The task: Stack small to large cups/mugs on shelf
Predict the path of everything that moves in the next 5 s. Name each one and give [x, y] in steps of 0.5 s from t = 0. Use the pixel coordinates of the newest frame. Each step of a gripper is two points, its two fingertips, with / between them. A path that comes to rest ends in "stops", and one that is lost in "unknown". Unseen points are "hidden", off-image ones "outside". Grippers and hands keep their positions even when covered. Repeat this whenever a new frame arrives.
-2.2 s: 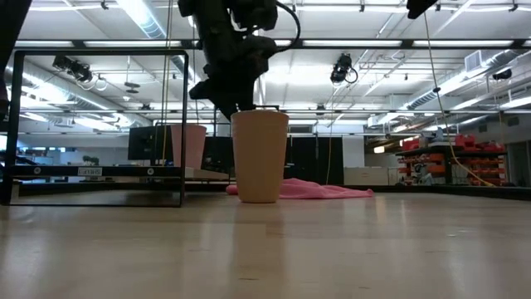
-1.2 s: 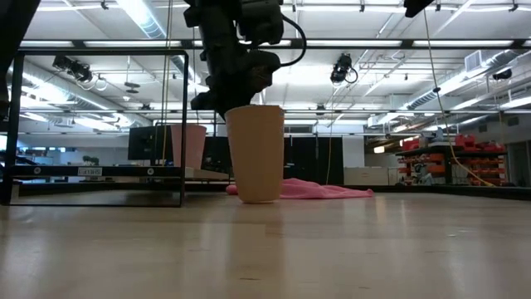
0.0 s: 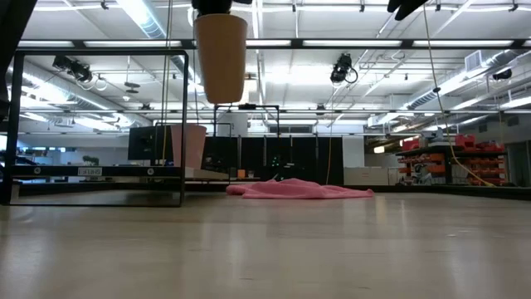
orange plastic cup: [222, 58] [197, 43] [173, 68] [168, 84] [169, 86] [166, 86] [167, 105] [163, 124] [162, 126] [161, 129] [160, 131]
robot's left gripper: [221, 50]/[221, 50] [197, 36]/[197, 36] [174, 60]/[174, 59] [169, 75]/[169, 75] [169, 76]/[169, 76] [166, 77]/[166, 77] [165, 93]/[165, 93] [160, 111]/[161, 111] [157, 111]/[157, 111] [159, 110]/[159, 110] [158, 119]/[158, 119]
robot's right gripper: [389, 17]/[397, 24] [384, 21]/[393, 28] [378, 30]/[387, 36] [377, 30]/[386, 36] [377, 30]/[385, 35] [376, 31]/[384, 37] [375, 31]/[383, 36] [372, 29]/[380, 34] [371, 28]/[378, 34] [369, 27]/[377, 33] [367, 25]/[373, 30]

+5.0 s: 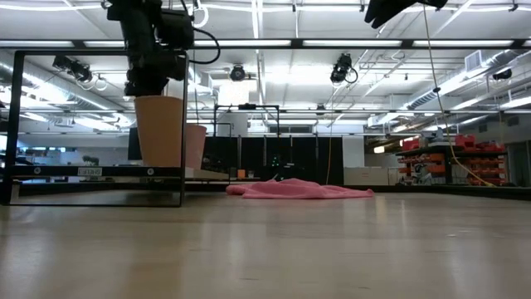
robot's left gripper: [158, 119]/[158, 119] [159, 120]/[159, 119] [158, 120]/[160, 119] [156, 104]/[161, 100] [142, 60]/[148, 50] outside outside outside outside outside outside
robot's right gripper: [367, 25]/[373, 30] [366, 25]/[372, 29] [366, 25]/[372, 29] [366, 25]/[372, 29] [367, 25]/[371, 29] [379, 11]/[381, 16] outside outside outside outside outside

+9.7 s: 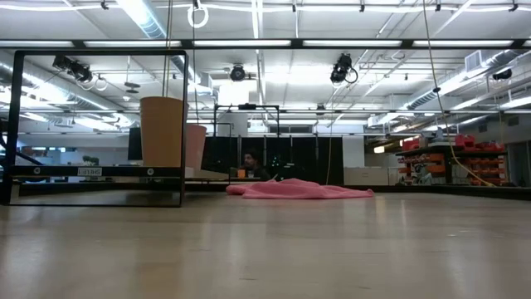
translucent blue faceted tumbler: hidden hidden [134, 55] [126, 80] [132, 92] [135, 101] stops
robot's left gripper: outside outside [114, 33]/[114, 33] [110, 56]/[110, 56] [121, 65]/[121, 65] [127, 72]/[127, 72] [125, 72]/[127, 71] [124, 72]/[127, 70] [122, 70]/[129, 67] [152, 14]/[160, 5] outside

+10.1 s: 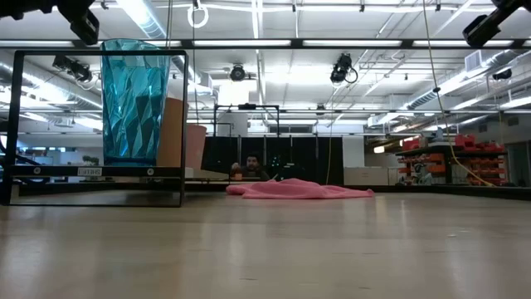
robot's left gripper: outside outside outside outside [135, 21]/[129, 7] [139, 49]/[143, 43] [126, 61]/[133, 57] [137, 77]/[142, 72] [132, 92]/[138, 89] [131, 96]/[137, 94] [131, 96]/[138, 93]
robot's right gripper: outside outside outside/[426, 7] [422, 9]/[417, 17] [419, 13]/[415, 21] [417, 19]/[413, 26] [416, 19]/[413, 27] [412, 29]/[409, 37] [408, 44]/[405, 50] [403, 61]/[401, 65] [401, 86]/[400, 90]

